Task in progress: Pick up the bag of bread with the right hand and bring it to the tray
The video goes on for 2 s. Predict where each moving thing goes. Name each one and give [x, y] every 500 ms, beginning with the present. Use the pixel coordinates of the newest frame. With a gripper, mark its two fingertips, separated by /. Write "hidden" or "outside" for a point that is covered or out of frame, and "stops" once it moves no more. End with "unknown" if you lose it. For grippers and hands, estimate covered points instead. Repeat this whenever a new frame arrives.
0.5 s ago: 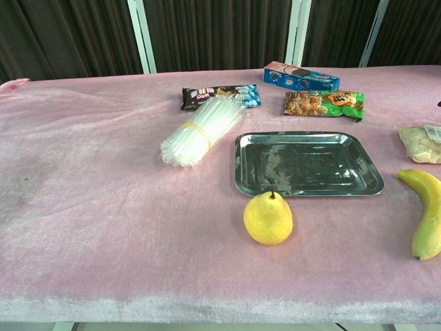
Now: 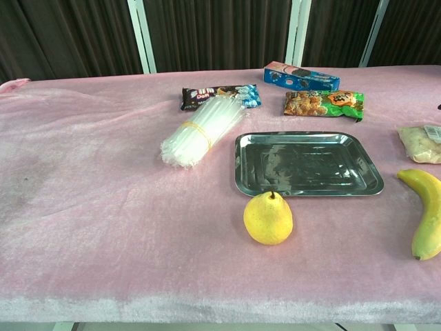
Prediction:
clear bag of bread: [429, 145] [427, 146] [432, 123] [358, 121] [287, 163]
robot gripper: [438, 108]/[440, 146] [420, 123]/[427, 159] [424, 98]/[421, 119] [340, 91]/[347, 117] [346, 39]/[360, 113]

